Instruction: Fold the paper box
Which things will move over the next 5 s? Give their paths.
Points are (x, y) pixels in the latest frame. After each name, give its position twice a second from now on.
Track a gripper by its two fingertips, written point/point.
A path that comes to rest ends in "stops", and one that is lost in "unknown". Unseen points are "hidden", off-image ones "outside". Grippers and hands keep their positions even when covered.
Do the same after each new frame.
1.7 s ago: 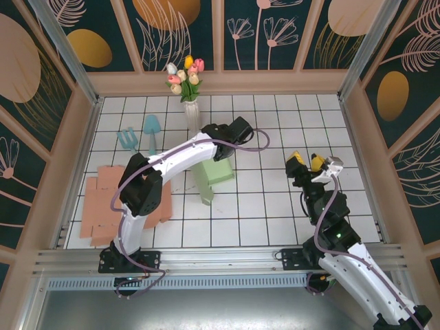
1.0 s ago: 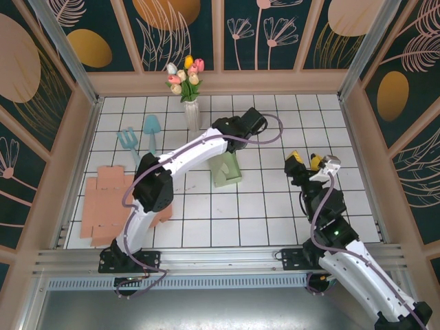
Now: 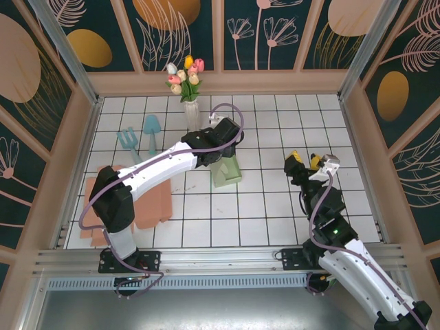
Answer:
light green paper box: (224, 166) (221, 168) (219, 169) (219, 171) (222, 173) (224, 176) (224, 173) (223, 179) (229, 165) stops
robot's left gripper: (209, 140)/(227, 142) (212, 145)/(222, 147) (216, 146)/(216, 147) (209, 145)/(210, 145) (209, 159)/(209, 160) (211, 159)/(211, 159) (213, 162)/(213, 163) (213, 162)/(214, 164) (191, 134)/(205, 144) (170, 127)/(190, 122) (191, 136)/(204, 127)
robot's right gripper: (294, 151)/(312, 154) (294, 152)/(311, 155) (291, 152)/(308, 154) (266, 147)/(285, 143) (248, 142)/(260, 124) (239, 159)/(245, 139) (234, 164)/(236, 152) (234, 162)/(234, 162) (246, 153)/(246, 153) stops

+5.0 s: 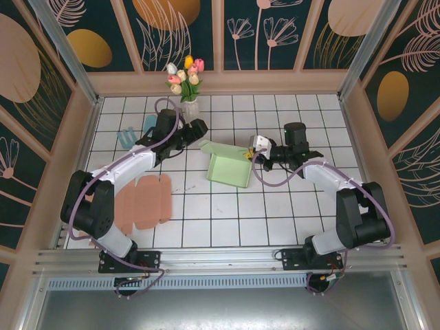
light green paper box: (229, 164) (229, 167) (228, 171) (228, 175) (231, 177) (233, 188) (235, 194) (235, 195) (234, 195) (230, 195) (221, 185)
robot's left gripper: (191, 136)/(204, 127) (209, 147)/(222, 138) (208, 155)/(220, 146) (212, 167)/(223, 159) (205, 171)/(216, 163) (212, 176)/(223, 169) (210, 171)/(221, 164) (209, 174)/(220, 168) (205, 179)/(215, 173) (199, 181)/(210, 175) (188, 175)/(204, 168)
robot's right gripper: (245, 154)/(245, 154) (244, 153)/(244, 153) (241, 157)/(241, 157) (239, 172)/(240, 162) (249, 175)/(251, 159) (261, 184)/(263, 165) (260, 184)/(261, 163) (248, 168)/(264, 153) (247, 189)/(265, 185) (243, 189)/(260, 188) (232, 178)/(247, 178)

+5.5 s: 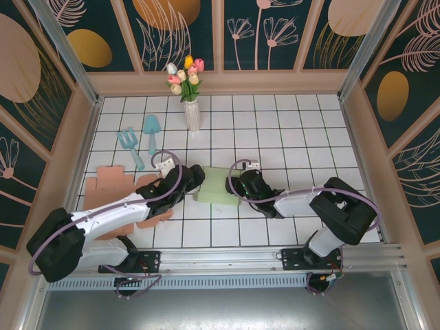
robot's left gripper: (179, 182)/(198, 171) (180, 194)/(199, 181) (193, 192)/(212, 180) (195, 196)/(214, 185) (199, 199)/(218, 188) (200, 197)/(218, 187) (197, 194)/(216, 184) (192, 191)/(212, 182) (188, 191)/(209, 180) (193, 188)/(213, 176) (194, 191)/(214, 179)

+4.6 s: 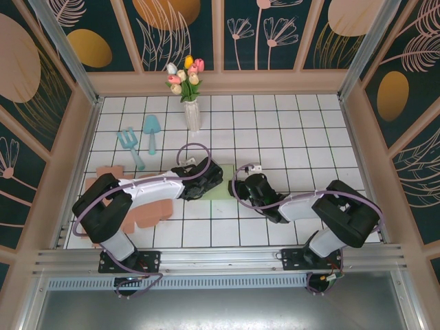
robot's right gripper: (232, 181)/(246, 181) (232, 181)/(246, 181) (232, 181)/(246, 181) (234, 185)/(248, 184) (232, 187)/(244, 186) (229, 196)/(240, 194) stops

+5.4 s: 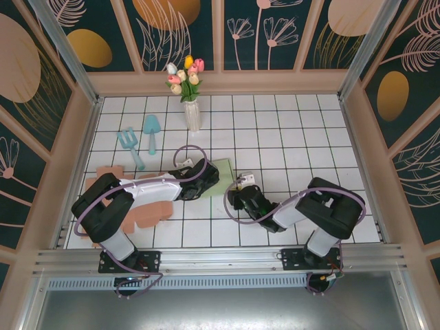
robot's left gripper: (194, 189)/(211, 177) (192, 189)/(209, 178) (177, 173)/(198, 163) (194, 165)/(212, 161) (199, 165)/(215, 159) (196, 174)/(213, 167) (203, 169)/(220, 164) (199, 170)/(216, 164) (196, 182)/(212, 176) (197, 181)/(214, 175) (172, 172)/(190, 162)
robot's right gripper: (231, 189)/(237, 188) (232, 184)/(239, 183) (232, 183)/(238, 182) (228, 182)/(233, 181) (226, 178)/(230, 177) (240, 178)/(241, 178) (234, 173)/(234, 173) (237, 171)/(237, 171) (235, 196)/(236, 196) (222, 194)/(222, 194) (223, 184)/(234, 182)

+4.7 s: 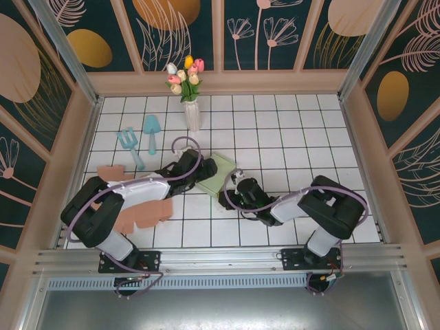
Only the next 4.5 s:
light green paper box: (214, 175) (215, 175) (215, 175) (217, 173) (236, 154) (250, 145) (255, 144) stops
robot's left gripper: (193, 173)/(211, 166) (174, 189)/(191, 180) (191, 190)/(205, 180) (197, 186)/(212, 176) (212, 151)/(229, 142) (230, 139)/(246, 132) (235, 140)/(250, 133) (198, 141)/(217, 133) (155, 186)/(174, 179) (154, 196)/(173, 192)
robot's right gripper: (220, 194)/(223, 194) (223, 165)/(235, 162) (219, 159)/(231, 156) (220, 162)/(231, 159) (241, 150)/(252, 151) (259, 137)/(270, 139) (268, 138)/(279, 141) (259, 140)/(272, 141) (236, 176)/(248, 173) (236, 182)/(248, 179)

